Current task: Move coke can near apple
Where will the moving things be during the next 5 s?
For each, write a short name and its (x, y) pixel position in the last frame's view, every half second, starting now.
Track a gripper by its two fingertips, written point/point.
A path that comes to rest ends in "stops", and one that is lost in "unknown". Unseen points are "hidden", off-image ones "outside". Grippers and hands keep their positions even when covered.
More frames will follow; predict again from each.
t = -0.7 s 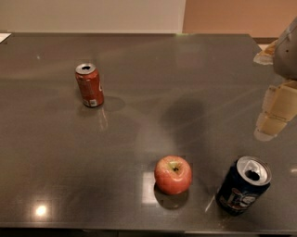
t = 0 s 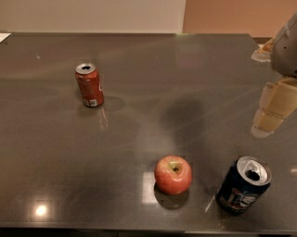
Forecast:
robot gripper with beige fingers: (259, 133)/(253, 56) (227, 124)/(226, 55) (195, 114)/(198, 54) (157, 104)/(167, 54) (124, 100)/(139, 54) (104, 99)/(120, 56) (89, 100)/(107, 59) (79, 101)/(98, 61) (76, 96)/(92, 68) (75, 89)/(87, 73) (82, 87)/(93, 71)

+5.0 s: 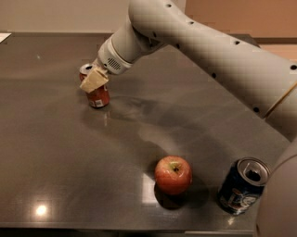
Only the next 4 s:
red coke can: (95, 86) (110, 86) (124, 90) (139, 96) (154, 101) (160, 113) (163, 121) (165, 125) (164, 129)
robot gripper with beige fingers: (82, 87)/(93, 71) (97, 87)/(108, 71) (111, 91)/(123, 73) (126, 97)/(138, 78) (141, 102)/(154, 82) (147, 114)/(160, 93) (150, 124)/(163, 101) (152, 129)/(165, 105) (152, 132)/(165, 109)

